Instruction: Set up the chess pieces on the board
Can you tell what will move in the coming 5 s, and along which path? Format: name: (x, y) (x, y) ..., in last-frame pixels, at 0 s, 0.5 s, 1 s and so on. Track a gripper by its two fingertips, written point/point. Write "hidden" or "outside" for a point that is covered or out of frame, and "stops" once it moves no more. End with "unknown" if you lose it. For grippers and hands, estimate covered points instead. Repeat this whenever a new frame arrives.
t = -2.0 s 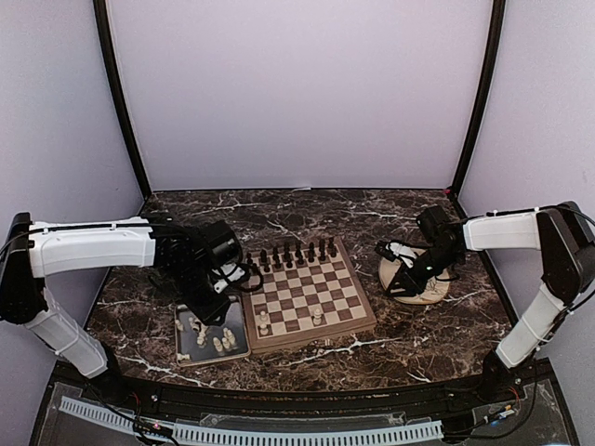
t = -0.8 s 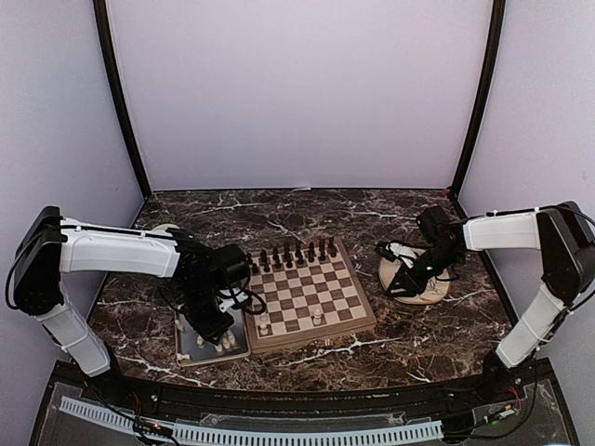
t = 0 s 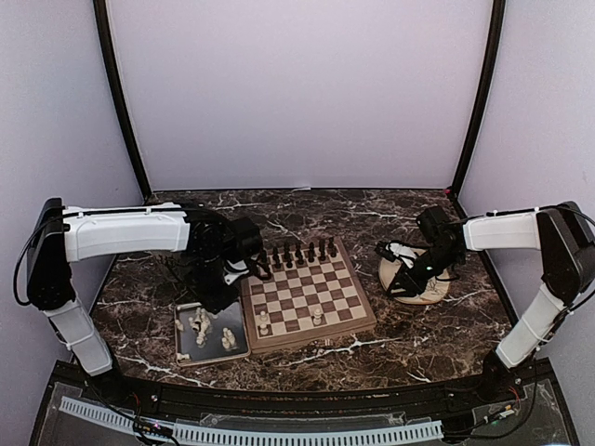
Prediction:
white chess bishop: (215, 310) (264, 311) (287, 317) (291, 320) (289, 323) (289, 323) hidden hidden hidden hidden (289, 323)
robot's left gripper: (213, 308)/(216, 311) (263, 294)/(265, 297) (285, 312)/(287, 316) (289, 318)/(291, 322) (287, 322)/(288, 325) (286, 319)/(290, 327) (285, 316)/(290, 327) (283, 321)/(287, 330) (286, 323)/(288, 328) (286, 322)/(290, 330) (272, 261)/(283, 275)
robot's right gripper: (388, 294)/(392, 286) (388, 294)/(392, 286) (388, 292)/(393, 285) (388, 293)/(393, 285) (389, 293)/(393, 285) (389, 293)/(393, 286) (389, 295)/(393, 287) (389, 295)/(393, 287) (389, 295)/(393, 287) (389, 295)/(393, 287) (383, 266)/(387, 257)

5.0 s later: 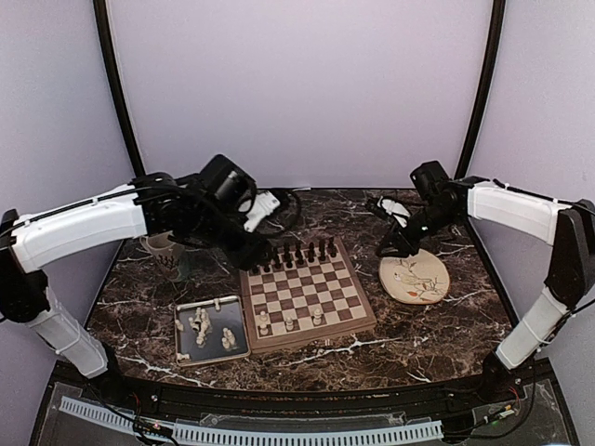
white chess knight: (205, 321) (205, 321) (205, 321) (205, 321) (205, 321) (205, 321) (205, 321) (206, 323) (218, 323) (227, 316) (233, 306)
white chess queen: (202, 335) (202, 335) (202, 335) (202, 335) (202, 335) (202, 335) (202, 335) (201, 335) (207, 331) (218, 324) (234, 316)
robot's left gripper: (257, 243)/(271, 258) (182, 199)/(202, 204) (188, 226)/(201, 227) (165, 278)/(195, 282) (160, 259)/(187, 262) (207, 289)/(217, 292) (201, 308)/(209, 310) (203, 318)/(209, 320) (215, 317)/(217, 318) (223, 315)/(226, 316) (228, 306)/(230, 306)
robot's right gripper: (377, 255)/(381, 246) (278, 268)/(280, 256) (259, 308)/(259, 295) (341, 272)/(343, 259) (397, 240)/(402, 233) (400, 246)/(405, 238) stops

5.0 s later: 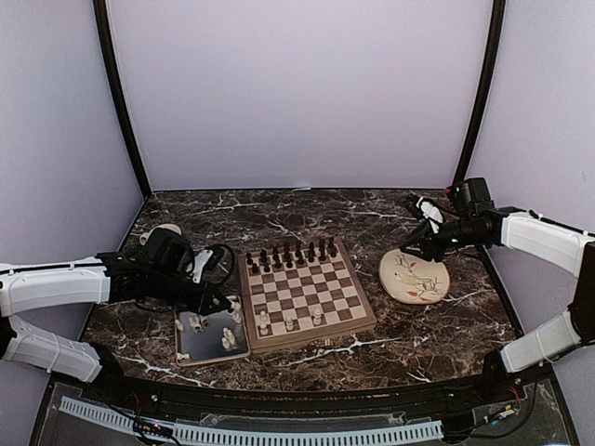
white chess knight: (233, 306) (233, 296) (256, 281) (273, 304) (276, 319) (278, 322) (277, 325) stops
white chess queen: (235, 315) (225, 323) (225, 323) (225, 323) (225, 323) (225, 323) (225, 323) (225, 323) (225, 323) (225, 323) hidden
robot's left gripper: (227, 305)/(229, 305) (226, 297)/(228, 298) (252, 280)/(254, 281) (271, 301)/(273, 303) (274, 315)/(275, 317) (276, 320)/(277, 322) (275, 323)/(276, 325) (271, 319)/(278, 328) (245, 283)/(255, 293) (222, 323)/(231, 332) (230, 330)/(235, 335)
robot's right gripper: (401, 248)/(407, 239) (394, 250)/(399, 241) (393, 251)/(399, 242) (394, 251)/(399, 242) (394, 251)/(399, 242) (394, 251)/(399, 242) (394, 252)/(399, 243) stops

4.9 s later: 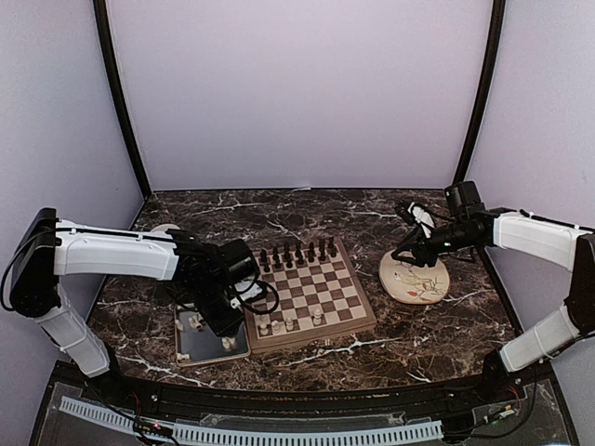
white chess knight: (232, 340) (232, 340) (245, 326) (261, 307) (276, 296) (288, 299) (297, 301) (297, 301) (297, 301) (313, 291) (346, 304)
robot's left gripper: (229, 329)/(234, 335) (231, 331)/(235, 336) (231, 333)/(235, 338) (241, 302)/(245, 306) (280, 291)/(283, 295) (296, 289)/(304, 300) (243, 229)/(257, 240) (196, 204)/(216, 213) (201, 202)/(220, 212) (202, 203)/(221, 213) (206, 208)/(225, 218)
robot's right gripper: (393, 256)/(398, 247) (393, 257)/(397, 248) (393, 257)/(397, 248) (393, 258)/(398, 249) (393, 258)/(398, 250) (392, 259)/(397, 250) (348, 260)/(351, 245) (296, 297)/(296, 282) (295, 305)/(295, 297) (314, 287)/(314, 282) (345, 307)/(345, 302)

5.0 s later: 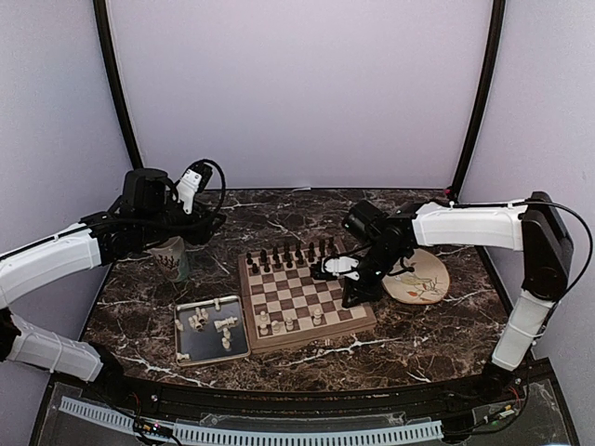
white chess queen: (225, 323) (225, 323) (225, 323) (225, 323) (225, 323) (225, 323) (225, 323) (224, 323) (241, 300) (269, 262) (286, 241)
robot's left gripper: (206, 208)/(225, 218) (207, 209)/(225, 218) (208, 209)/(226, 219) (214, 229)/(227, 235) (208, 298)/(221, 307) (210, 315)/(223, 325) (212, 321)/(220, 328) (217, 324)/(223, 329) (222, 302)/(226, 306) (268, 267)/(272, 270) (286, 253)/(289, 255)
robot's right gripper: (345, 305)/(345, 300) (342, 314)/(342, 308) (343, 316)/(343, 305) (364, 273)/(367, 257) (386, 275)/(391, 262) (385, 275)/(390, 262) (385, 275)/(390, 262) (384, 276)/(389, 263) (380, 260)/(384, 248) (327, 226)/(330, 217) (295, 231)/(296, 223)

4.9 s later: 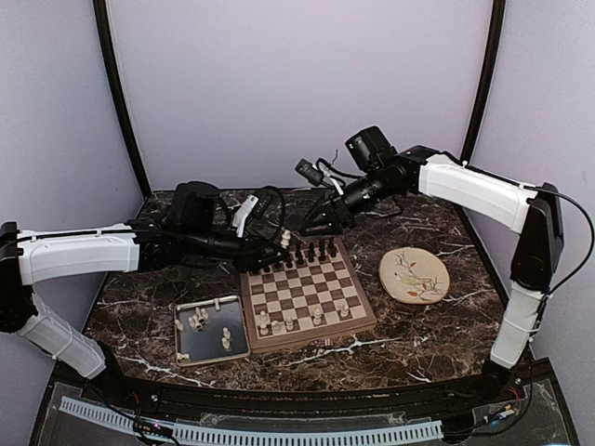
white chess queen: (285, 241) (287, 242) (286, 242) (300, 281) (310, 314) (303, 316) stops
robot's left gripper: (283, 253)/(287, 255) (287, 253)/(291, 255) (287, 252)/(292, 255) (253, 241)/(266, 251) (237, 245)/(251, 254) (240, 252)/(253, 260) (240, 252)/(253, 260) (240, 252)/(253, 261) (240, 253)/(253, 262) (235, 258)/(248, 265) (211, 306)/(224, 310)
robot's right gripper: (300, 234)/(302, 226) (285, 241)/(286, 233) (285, 243)/(285, 240) (321, 270)/(321, 264) (307, 318)/(306, 311) (301, 318)/(300, 312) (298, 319)/(297, 313) (299, 323)/(299, 316) (299, 321)/(299, 312) (303, 325)/(301, 308) (325, 276)/(327, 259)

